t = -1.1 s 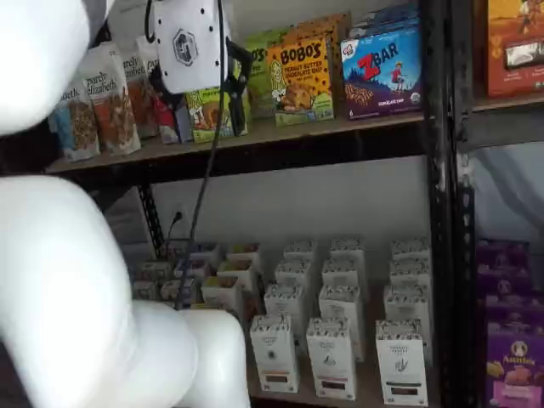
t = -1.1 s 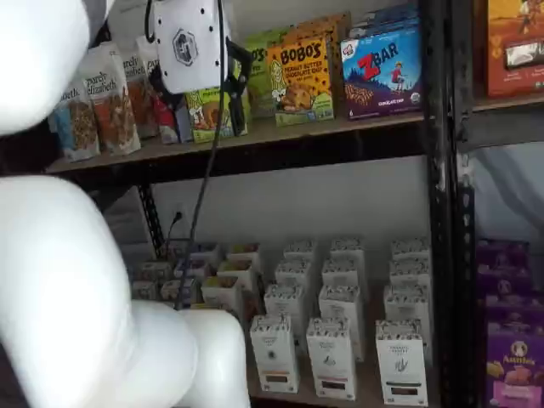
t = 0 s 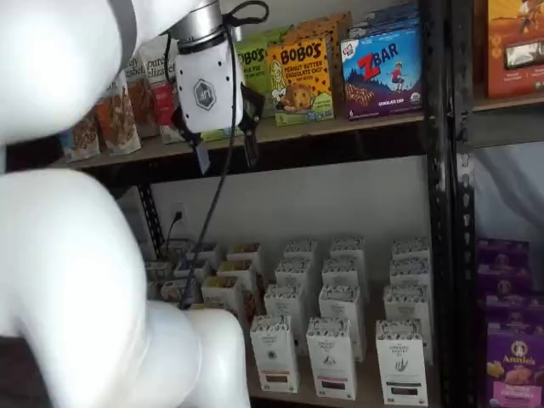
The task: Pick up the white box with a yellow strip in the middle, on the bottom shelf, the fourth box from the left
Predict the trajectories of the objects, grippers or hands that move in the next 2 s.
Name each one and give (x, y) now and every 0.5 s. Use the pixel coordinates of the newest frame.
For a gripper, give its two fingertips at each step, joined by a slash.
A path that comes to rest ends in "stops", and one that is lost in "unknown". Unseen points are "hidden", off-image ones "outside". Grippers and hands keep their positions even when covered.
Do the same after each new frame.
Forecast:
gripper: (206, 161)/(252, 155) (217, 195)/(258, 190) (212, 220)/(250, 218) (210, 249)/(245, 248) (211, 267)/(244, 267)

